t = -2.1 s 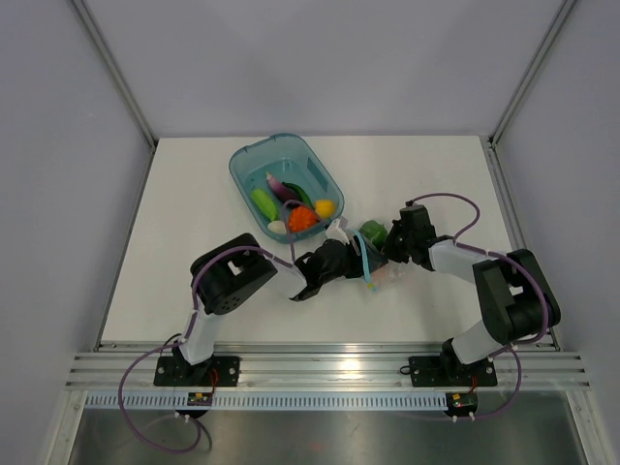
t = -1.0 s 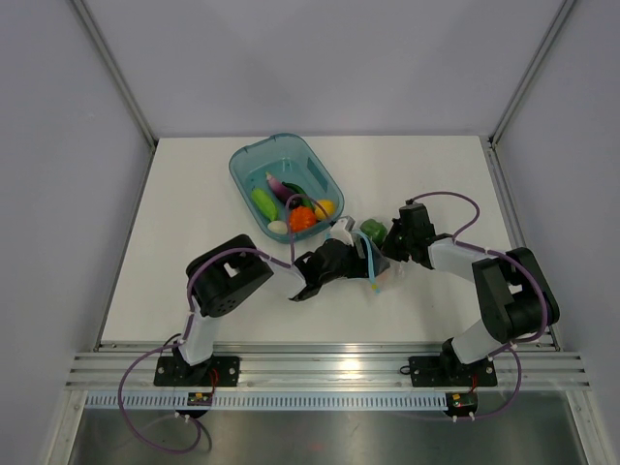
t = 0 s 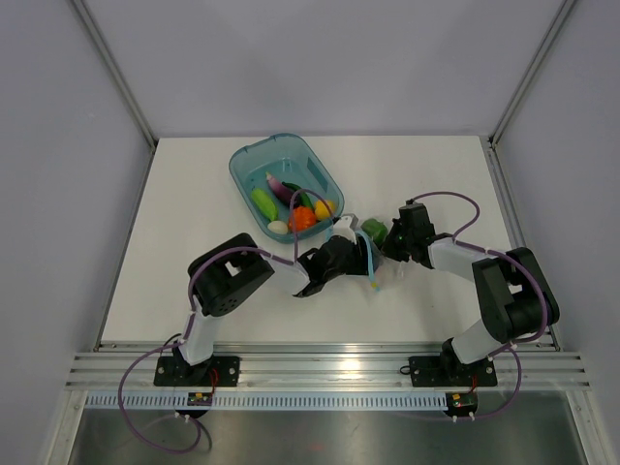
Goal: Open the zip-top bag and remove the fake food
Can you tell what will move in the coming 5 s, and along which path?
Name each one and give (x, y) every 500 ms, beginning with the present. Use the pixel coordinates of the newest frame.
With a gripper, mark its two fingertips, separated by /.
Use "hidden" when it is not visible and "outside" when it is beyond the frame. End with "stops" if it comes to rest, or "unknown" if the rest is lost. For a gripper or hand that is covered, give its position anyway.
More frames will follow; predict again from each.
clear zip-top bag with blue zipper: (381, 256) (380, 256) (375, 258) (376, 257) (375, 257) (375, 257) (373, 257) (371, 257) (370, 258) stops
pinkish-brown egg: (377, 269) hidden (353, 264) hidden hidden hidden (347, 261) (340, 263) hidden hidden hidden
robot's left gripper: (368, 261)/(380, 262) (360, 261)/(382, 262) (352, 261)/(375, 265) (355, 254)/(379, 258) (350, 253)/(374, 259) (346, 250)/(370, 256) (338, 252)/(363, 261) (334, 251)/(357, 261) (328, 255)/(345, 262) (329, 270)/(346, 276) (316, 278)/(332, 281)
robot's right gripper: (379, 251)/(379, 251) (383, 253)/(383, 253) (383, 253)/(383, 253) (384, 253)/(384, 253) (384, 253)/(384, 253) (384, 253)/(384, 253) (383, 252)/(383, 252) (383, 252)/(383, 252) (385, 252)/(385, 252) (392, 252)/(392, 252) (395, 252)/(395, 252)

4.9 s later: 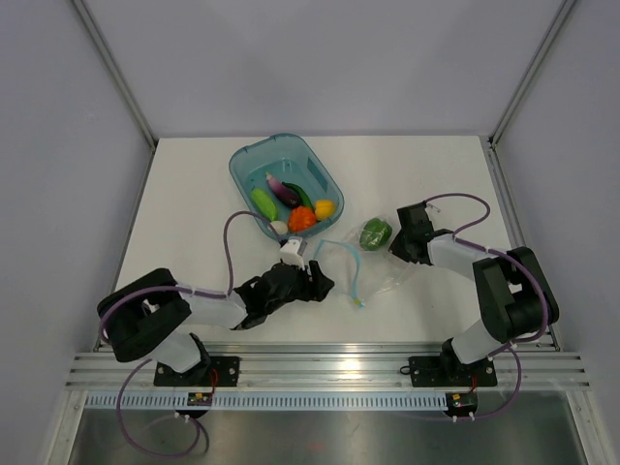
robot's left gripper: (316, 279)/(333, 282) (307, 240)/(325, 240) (289, 190)/(308, 186) (284, 207)/(305, 203) (279, 210)/(307, 205) (274, 223)/(300, 219) (293, 258)/(314, 261) (311, 271)/(332, 277) (332, 262)/(351, 270) (340, 263)/(360, 267) (348, 270)/(365, 268)
robot's right gripper: (395, 252)/(395, 252) (395, 252)/(395, 252) (393, 251)/(393, 251) (393, 251)/(393, 251) (393, 251)/(393, 251) (393, 251)/(393, 251) (393, 250)/(393, 250) (394, 249)/(394, 249) (395, 246)/(395, 246) (395, 235)/(397, 236) (378, 211)/(393, 218)

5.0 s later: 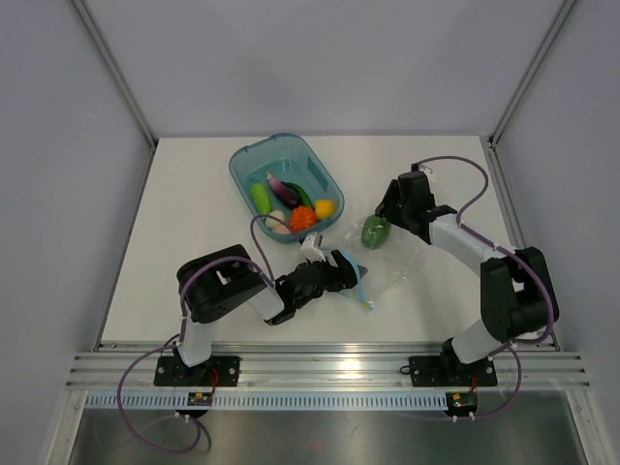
green bell pepper: (376, 231) (374, 231) (368, 242) (362, 253) (358, 256) (357, 254) (352, 254) (346, 253) (340, 246) (333, 240) (303, 194)
robot's left gripper: (348, 270)/(366, 268) (348, 265)/(365, 262) (344, 260)/(362, 255) (345, 257)/(365, 253) (345, 255)/(366, 253) (347, 253)/(368, 253) (341, 257)/(361, 258) (336, 260)/(356, 261) (334, 259)/(353, 260) (321, 248)/(342, 249) (290, 207)/(312, 202)
robot's right gripper: (377, 210)/(393, 217) (374, 212)/(390, 219) (369, 224)/(373, 225) (363, 236)/(363, 236) (359, 238)/(359, 238) (358, 237)/(358, 237) (367, 236)/(367, 236) (382, 232)/(382, 232) (410, 228)/(410, 228) stops

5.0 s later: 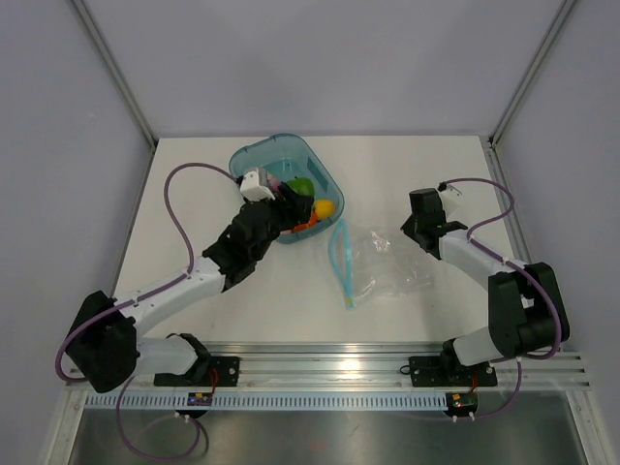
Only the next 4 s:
green bell pepper: (300, 190) (289, 159) (296, 169) (304, 177) stops
robot's left gripper: (288, 203)/(310, 197) (278, 173)/(300, 163) (289, 178)/(309, 169) (286, 180)/(311, 168) (272, 175)/(299, 162) (261, 203)/(287, 189) (241, 228)/(264, 220) (216, 245)/(240, 243) (215, 250)/(240, 245)
robot's right gripper: (411, 228)/(411, 228) (409, 230)/(409, 230) (406, 232)/(406, 232) (403, 231)/(403, 231) (399, 223)/(411, 230) (406, 203)/(433, 218) (420, 206)/(448, 216) (432, 209)/(459, 221) (445, 208)/(470, 226)

